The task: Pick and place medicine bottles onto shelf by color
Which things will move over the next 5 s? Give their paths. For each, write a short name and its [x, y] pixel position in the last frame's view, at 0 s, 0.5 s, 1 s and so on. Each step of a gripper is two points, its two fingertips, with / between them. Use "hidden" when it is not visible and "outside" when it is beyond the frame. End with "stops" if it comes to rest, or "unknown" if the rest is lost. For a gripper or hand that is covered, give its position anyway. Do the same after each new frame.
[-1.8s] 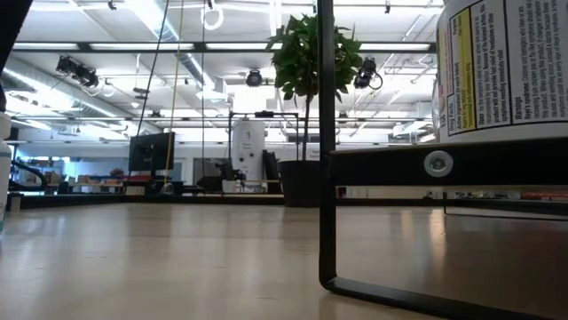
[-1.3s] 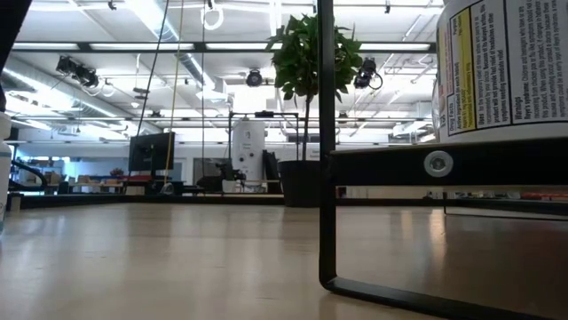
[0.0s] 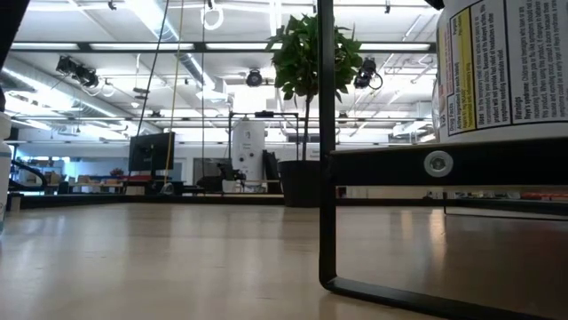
robot's left gripper: outside outside outside [341, 9]/outside [301, 38]/[322, 24] [297, 38]/[320, 23] [288, 38]/[312, 23] [288, 39]/[312, 23] [285, 40]/[309, 24] [205, 35]/[207, 15] outside
robot's right gripper: outside outside outside outside outside [476, 40]/[449, 63] [485, 90]/[463, 106] [498, 98]/[471, 115] [506, 87]/[471, 113] [488, 21]/[455, 55] outside

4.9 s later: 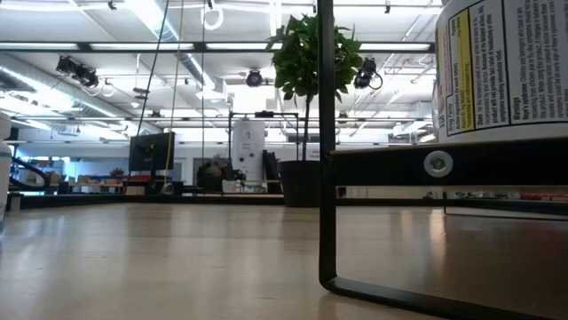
white bottle with blue label: [0, 176] [0, 176] [0, 176] [0, 176] [0, 176] [77, 160] [165, 142] [253, 124] [312, 154] [321, 182] [325, 186]
robot's left gripper: outside outside outside outside outside [6, 170]/outside [56, 174]/outside [242, 130]/[236, 122] [317, 148]/[320, 143] [321, 188]/[329, 186] [338, 142]/[358, 126]

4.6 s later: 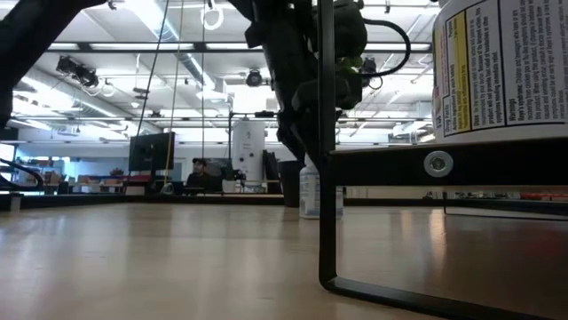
white bottle with blue label: [321, 186] [326, 186] [326, 186] [326, 186] [326, 186] [326, 186] [326, 186] [326, 186] [326, 185] [360, 157] hidden
robot's left gripper: [321, 185]/[330, 184] [332, 136]/[351, 118] [290, 69]/[293, 41] [208, 60]/[212, 22] [191, 45]/outside [187, 40]/outside [188, 40]/outside [189, 40]/outside [191, 40]/outside [194, 43]/outside [197, 43]/outside
robot's right gripper: outside outside [427, 10]/[425, 32] [335, 77]/[342, 97] [318, 127]/[325, 139] [322, 143]/[327, 153] [324, 146]/[326, 153] [323, 158]/[326, 164] [322, 158]/[325, 164] [355, 152]/[357, 157] [407, 85]/[411, 93]

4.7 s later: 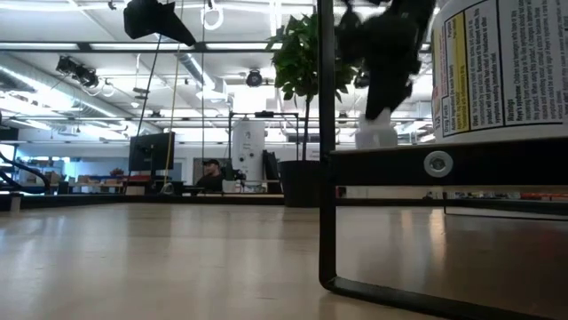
robot's left gripper: [195, 43]/outside [197, 43]/[205, 0] [197, 43]/outside [200, 45]/[211, 6] [203, 42]/[213, 3] [204, 47]/[217, 9] [222, 38]/[236, 3] [207, 7]/[208, 5] outside [148, 7]/[147, 6] [148, 8]/[148, 6]
robot's right gripper: [371, 123]/[374, 130] [442, 90]/[445, 99] [496, 115]/[495, 122] [482, 110]/[483, 117] [479, 107]/[481, 116] [476, 83]/[478, 98] [466, 50]/[470, 66] [468, 4]/[473, 20] [477, 3]/[479, 11] [489, 19]/[489, 20] [478, 37]/[478, 37]

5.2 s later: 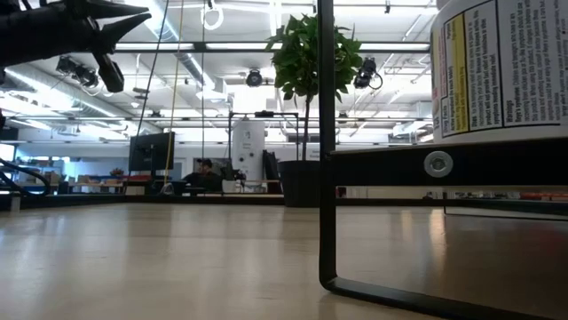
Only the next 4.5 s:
robot's right gripper: [478, 11]/[478, 12] outside [470, 16]/[470, 16] [454, 39]/[454, 39] outside outside outside outside stops

